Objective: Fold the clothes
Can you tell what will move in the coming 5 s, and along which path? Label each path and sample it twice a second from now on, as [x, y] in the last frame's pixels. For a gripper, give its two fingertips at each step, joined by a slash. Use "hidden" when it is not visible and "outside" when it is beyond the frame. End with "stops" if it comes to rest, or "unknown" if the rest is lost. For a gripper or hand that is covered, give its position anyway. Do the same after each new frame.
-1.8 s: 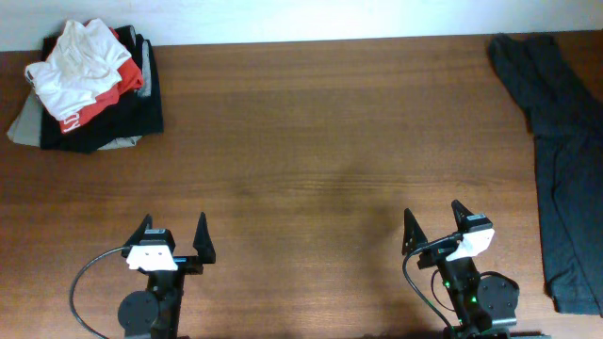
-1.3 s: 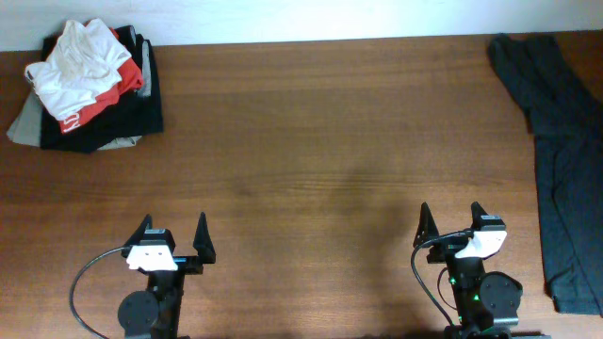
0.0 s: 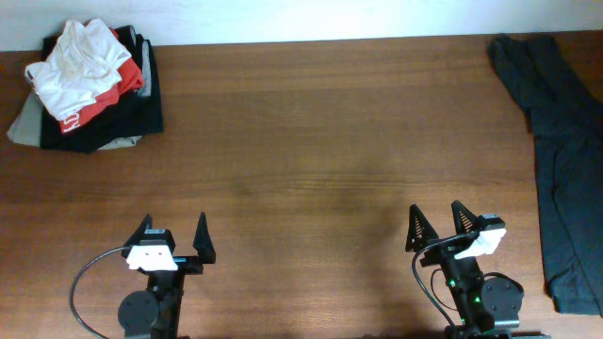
dark green Nike T-shirt: [571, 162] [571, 162] [571, 162] [571, 162] [571, 162] [571, 162] [571, 162] [571, 162] [571, 162] [567, 154] [478, 148]
robot's right gripper: [414, 206]/[453, 202] [405, 210]/[442, 199] [402, 216]/[440, 193] [433, 148]/[482, 137] [585, 72]/outside outside outside outside outside outside [412, 42]/[412, 42]

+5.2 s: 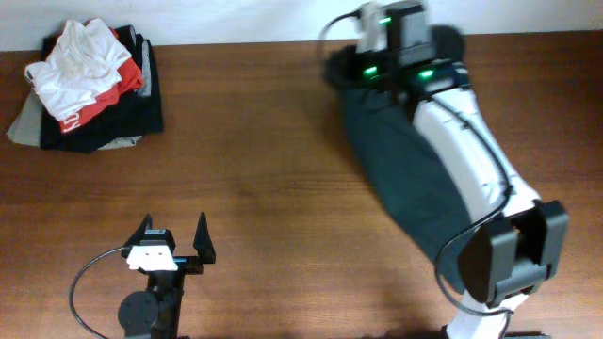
dark green Nike T-shirt: [419, 146] [366, 158] [341, 174] stops
robot's left gripper: [151, 216]/[201, 214] [151, 216]/[201, 214] [151, 216]/[201, 214] [151, 216]/[201, 214] [151, 216]/[201, 214] [148, 217]/[199, 214] [170, 204]/[221, 217] [191, 156]/[235, 177] [225, 181]/[263, 185] [213, 206]/[251, 202] [228, 216]/[247, 213]
robot's right gripper: [322, 65]/[322, 65] [242, 129]/[242, 129] [220, 148]/[259, 134] [313, 137]/[353, 142] [361, 156]/[405, 170] [399, 158]/[440, 181] [422, 157]/[465, 189] [428, 172]/[471, 205] [449, 194]/[499, 229] [485, 203]/[536, 240] [474, 211]/[523, 244]

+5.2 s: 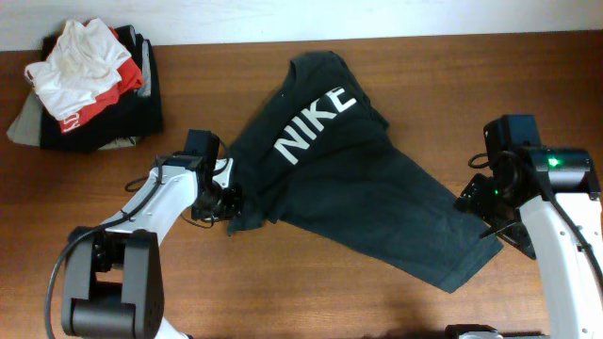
dark green Nike T-shirt: [345, 176] [345, 176] [345, 176] [338, 175] [316, 174] [298, 177] [298, 177] [295, 171] [296, 156] [301, 147] [300, 147]
robot's left gripper: [233, 215]/[242, 214] [234, 202]/[239, 201] [236, 204]/[236, 204] [193, 156]/[193, 156] [122, 145]/[122, 145] [117, 155]/[117, 155] [118, 159]/[118, 159] [118, 159]/[118, 159] [138, 140]/[138, 140] [177, 141]/[177, 141] [178, 144]/[178, 144]
robot's right gripper: [474, 211]/[523, 243] [474, 211]/[523, 244] [474, 211]/[523, 244] [466, 216]/[514, 248] [419, 235]/[464, 257] [406, 249]/[446, 276] [404, 244]/[435, 268] [423, 252]/[423, 252] [457, 130]/[463, 137] [432, 138]/[469, 162] [419, 180]/[447, 196]

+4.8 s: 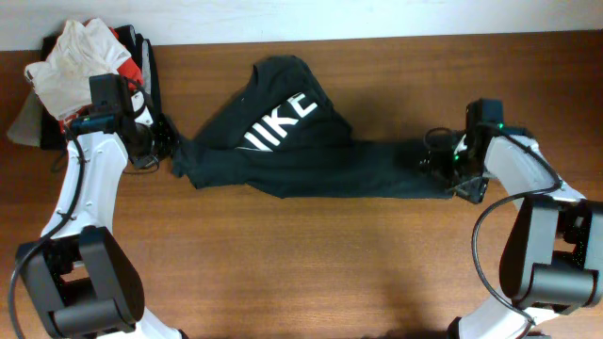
dark green Nike T-shirt: [301, 147] [299, 148] [310, 155] [329, 164] [337, 165] [342, 164] stops
robot's left gripper: [178, 144]/[178, 144] [178, 144]/[178, 144] [164, 142]/[164, 142] [146, 121]/[146, 121] [174, 151]/[174, 151] stops
robot's right gripper: [420, 173]/[456, 194] [424, 188]/[424, 189] [461, 175]/[462, 175] [453, 150]/[453, 150] [413, 145]/[445, 163] [432, 130]/[432, 130] [424, 119]/[456, 140] [408, 130]/[444, 148] [401, 147]/[426, 163] [409, 146]/[429, 160] [412, 150]/[427, 162]

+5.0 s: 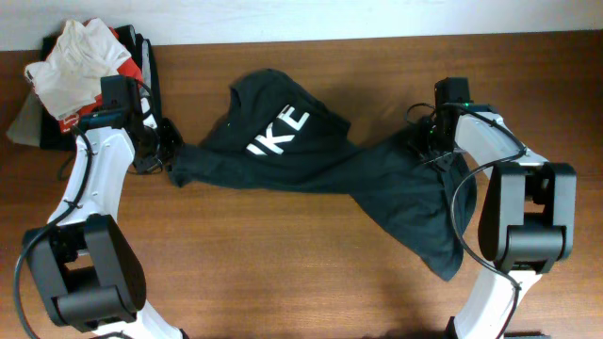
dark green Nike T-shirt: [343, 164] [343, 164] [343, 164] [343, 164] [333, 175] [294, 218] [308, 216] [294, 257] [299, 261] [332, 163] [334, 139]
robot's left gripper: [177, 152]/[177, 152] [177, 152]/[177, 152] [177, 152]/[177, 152] [177, 153]/[177, 153] [133, 127]/[133, 127] [42, 164]/[42, 164] [35, 119]/[35, 119] outside outside outside [218, 52]/[248, 44]
robot's right gripper: [412, 150]/[427, 162] [422, 151]/[432, 160] [427, 155]/[430, 158] [435, 149]/[435, 149] [485, 125]/[486, 125] [572, 144]/[573, 144] [585, 132]/[585, 132] outside outside [518, 7]/[518, 7] [446, 42]/[483, 62]

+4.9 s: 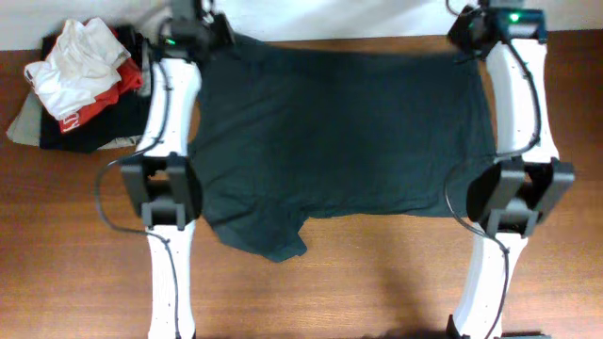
robot's left gripper: [217, 32]/[230, 28] [195, 60]/[234, 49] [164, 84]/[213, 71] [145, 98]/[203, 85] [173, 187]/[223, 174] [203, 240]/[247, 227] [218, 246]/[259, 233] [228, 246]/[250, 239] [234, 249]/[234, 249] [227, 245]/[227, 245] [227, 245]/[227, 245]
robot's right gripper: [458, 35]/[479, 47] [470, 61]/[512, 82] [485, 79]/[531, 109] [466, 105]/[514, 138] [458, 135]/[504, 165] [445, 144]/[487, 171] [445, 144]/[488, 171] [446, 144]/[488, 171] [453, 144]/[494, 173] [483, 192]/[515, 228] [507, 201]/[525, 225]

